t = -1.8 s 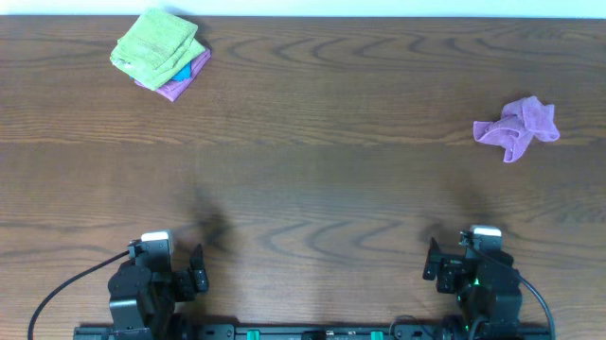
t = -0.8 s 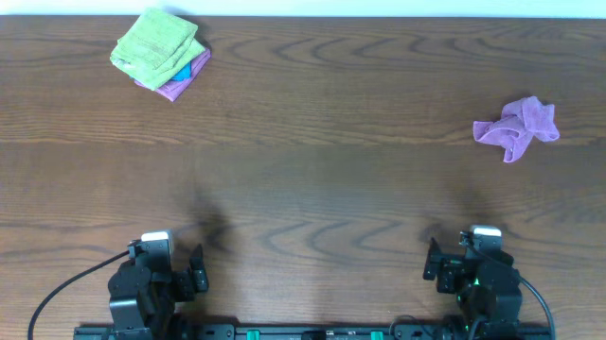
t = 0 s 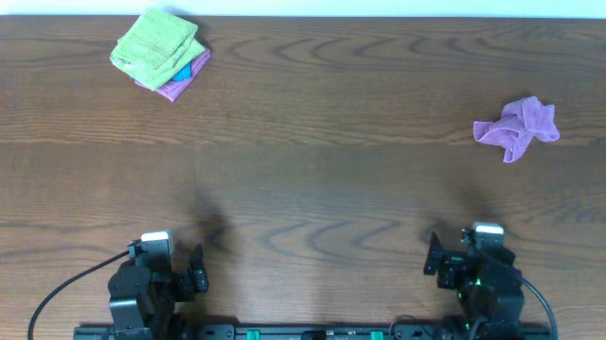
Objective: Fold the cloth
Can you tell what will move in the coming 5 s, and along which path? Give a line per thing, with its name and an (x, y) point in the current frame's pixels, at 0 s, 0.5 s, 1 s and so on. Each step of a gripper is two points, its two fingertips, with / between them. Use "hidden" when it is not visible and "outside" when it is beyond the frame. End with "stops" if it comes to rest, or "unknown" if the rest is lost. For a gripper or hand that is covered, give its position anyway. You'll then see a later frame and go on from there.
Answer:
purple cloth: (519, 127) (519, 127) (519, 127) (519, 127) (519, 127) (518, 127) (517, 127) (508, 132) (423, 135) (340, 148) (322, 147)
robot's right gripper: (434, 236)/(484, 240) (469, 191)/(527, 202) (502, 141)/(557, 163) (508, 127)/(548, 156) (497, 123)/(524, 148) (489, 120)/(508, 140) (493, 120)/(505, 132) (501, 125)/(501, 125) (424, 101)/(424, 101) (328, 127)/(328, 127) (289, 111)/(289, 111)

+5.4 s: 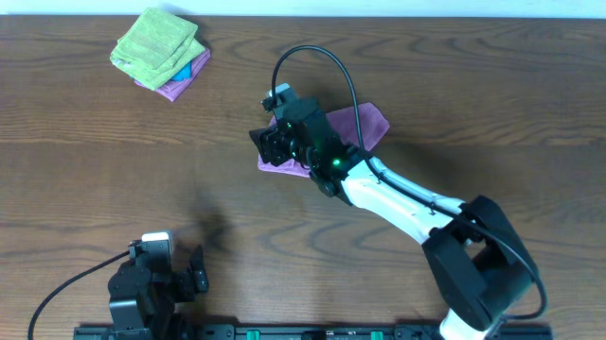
purple cloth: (321, 144) (321, 144) (321, 144) (322, 144) (332, 154) (356, 178) (358, 165) stops
robot's left gripper: (152, 252)/(199, 249) (152, 252)/(199, 249) (152, 252)/(199, 249) (152, 252)/(199, 249) (152, 252)/(199, 249) (152, 252)/(199, 249) (156, 246)/(202, 243) (192, 229)/(225, 221) (237, 185)/(270, 175) (278, 188)/(305, 163) (316, 207)/(341, 177)
robot's right gripper: (251, 133)/(278, 120) (306, 138)/(339, 142) (345, 174)/(365, 188) (331, 172)/(343, 183) (370, 194)/(370, 194) (384, 165)/(384, 165) (390, 177)/(390, 177) stops

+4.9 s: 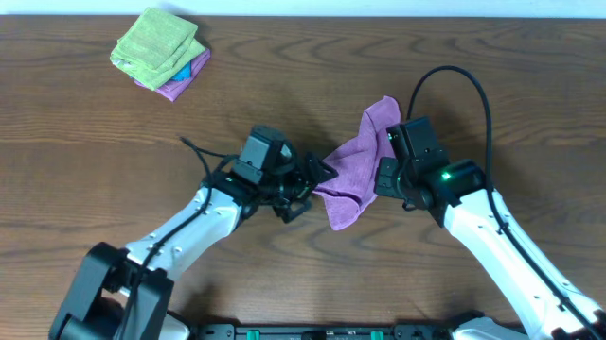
purple cloth: (357, 165) (358, 165) (358, 165) (359, 165) (359, 165) (360, 165) (359, 161) (352, 140) (345, 120) (338, 107) (333, 128)
robot's left gripper: (311, 203)/(336, 175) (325, 210)/(349, 178) (330, 212)/(349, 185) (334, 205)/(345, 190) (331, 207)/(343, 193) (329, 207)/(338, 196) (331, 195)/(331, 195) (298, 193)/(299, 192) (293, 118)/(294, 118) (278, 88)/(279, 87) (272, 123)/(272, 123)
robot's right gripper: (390, 178)/(390, 178) (390, 178)/(390, 178) (390, 178)/(390, 178) (390, 178)/(390, 178) (390, 178)/(390, 178) (391, 179)/(391, 179) (399, 190)/(399, 190) (417, 203)/(417, 203) (408, 120)/(408, 120) (419, 70)/(419, 70) (423, 117)/(423, 117)

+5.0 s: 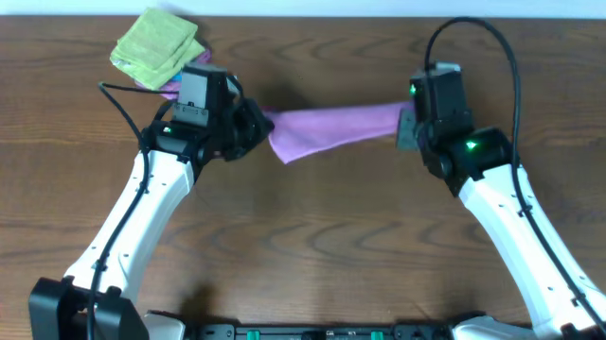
purple cloth: (333, 128) (328, 176) (323, 179) (319, 170) (314, 161) stops
robot's left gripper: (272, 123)/(272, 123) (272, 196)/(272, 196) (272, 224)/(273, 223) (269, 195)/(270, 194) (253, 158)/(254, 157) (244, 163)/(255, 154) (245, 165)/(257, 153) (264, 155)/(265, 154) (247, 146)/(253, 137) (249, 161)/(257, 151) (265, 161)/(273, 152)
robot's right gripper: (423, 117)/(423, 117) (413, 185)/(413, 185) (408, 199)/(408, 199) (391, 162)/(391, 162) (382, 146)/(382, 146) (380, 147)/(390, 149) (379, 155)/(397, 157) (380, 155)/(396, 157) stops

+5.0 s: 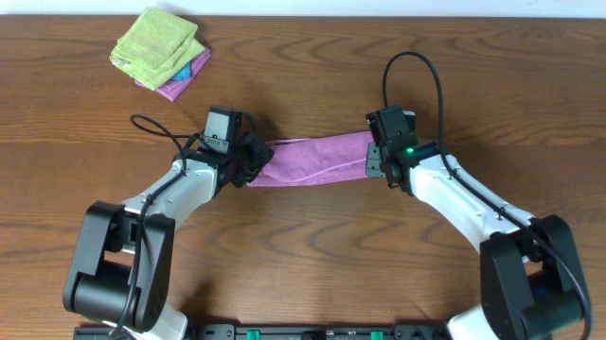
robot's left gripper: (265, 161)/(273, 152) (263, 157)/(268, 149) (263, 163)/(271, 153) (277, 156)/(283, 147) (281, 148)/(286, 138) (243, 134)/(245, 123) (266, 134)/(267, 131) (270, 158)/(270, 157) (258, 163)/(259, 162) stops
robot's right gripper: (381, 159)/(396, 161) (382, 162)/(397, 163) (382, 162)/(397, 163) (382, 162)/(397, 164) (382, 164)/(397, 166) (380, 165)/(396, 167) (375, 157)/(394, 159) (380, 141)/(411, 160) (369, 145)/(395, 164) (362, 143)/(384, 159) (355, 137)/(355, 137)

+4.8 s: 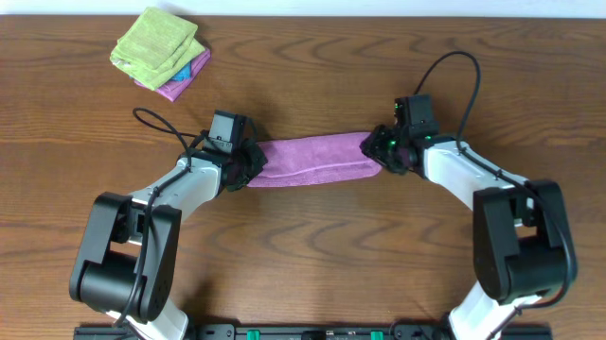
purple cloth: (315, 160) (306, 155) (295, 154) (285, 158) (279, 160) (276, 162) (276, 163) (276, 163) (276, 163) (281, 162) (283, 158)
robot's left gripper: (258, 164)/(259, 164) (261, 158)/(261, 158) (260, 159)/(261, 158) (251, 158)/(251, 158) (226, 138)/(227, 137) (215, 131)/(216, 130) (206, 150)/(224, 132) (212, 177)/(240, 147) (230, 199)/(255, 170) (236, 197)/(258, 168) (263, 177)/(269, 170)
robot's right gripper: (362, 146)/(374, 154) (348, 122)/(348, 122) (304, 133)/(304, 133) (271, 138)/(271, 138) (264, 145)/(264, 145) (239, 157)/(252, 155) (263, 143)/(302, 139) (353, 158)/(398, 157) (399, 232)/(445, 234) (403, 233)/(447, 239) (403, 233)/(447, 240)

